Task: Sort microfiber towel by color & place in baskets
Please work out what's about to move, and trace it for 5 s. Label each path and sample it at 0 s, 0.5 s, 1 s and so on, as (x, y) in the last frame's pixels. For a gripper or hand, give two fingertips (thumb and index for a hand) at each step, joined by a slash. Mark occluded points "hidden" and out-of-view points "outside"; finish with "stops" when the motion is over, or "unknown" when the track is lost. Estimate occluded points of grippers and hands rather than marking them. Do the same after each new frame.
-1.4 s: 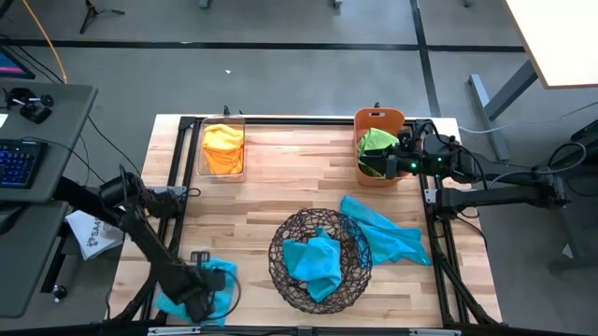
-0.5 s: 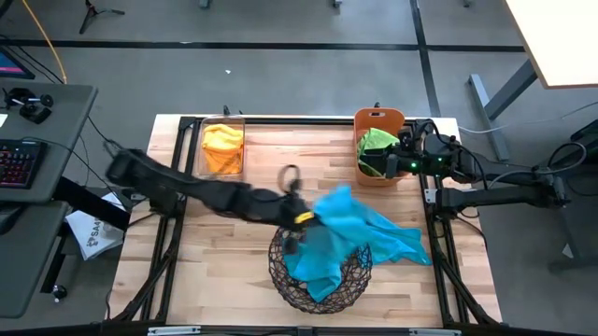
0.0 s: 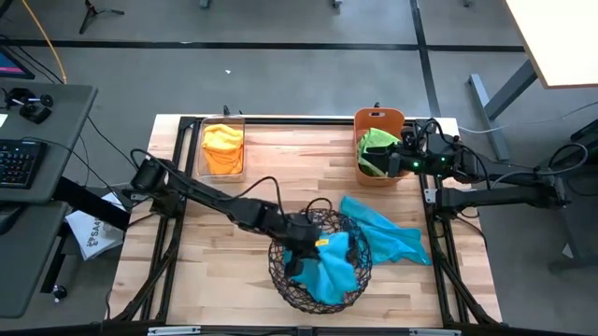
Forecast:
blue microfiber towel: (383, 234) (383, 234) (383, 234) (383, 234) (383, 234) (385, 233) (376, 213) (350, 198) (315, 245) (310, 255) (312, 257)
robot's left gripper: (322, 257)/(322, 257) (322, 227)/(321, 237) (294, 186)/(295, 201) (272, 172)/(275, 184) (272, 175)/(274, 186) (258, 164)/(259, 176) (236, 141)/(238, 154) (237, 148)/(241, 161) (238, 151)/(242, 164) (239, 159)/(241, 172) (241, 162)/(242, 175)
robot's right gripper: (362, 155)/(366, 150) (366, 154)/(369, 149) (375, 177)/(380, 172) (396, 218)/(407, 209) (387, 235)/(396, 224) (389, 238)/(399, 226) (404, 221)/(404, 221) (374, 190)/(374, 190) (329, 247)/(329, 247) (332, 256)/(335, 242) (380, 220)/(385, 205)

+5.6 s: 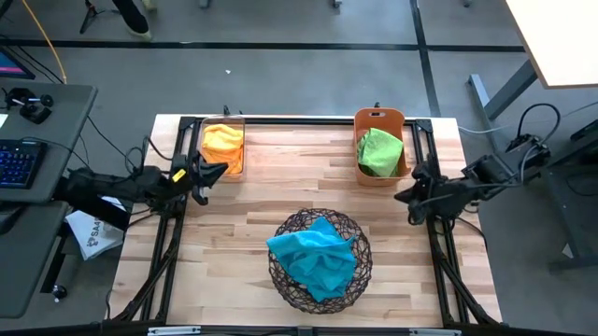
human hand: outside outside outside outside outside outside outside outside (2, 260)/(19, 251) (1, 223)/(16, 215) (1, 215)/(15, 209)
robot's right gripper: (395, 199)/(395, 199) (383, 211)/(383, 211) (382, 193)/(382, 193) (376, 201)/(376, 201) stops

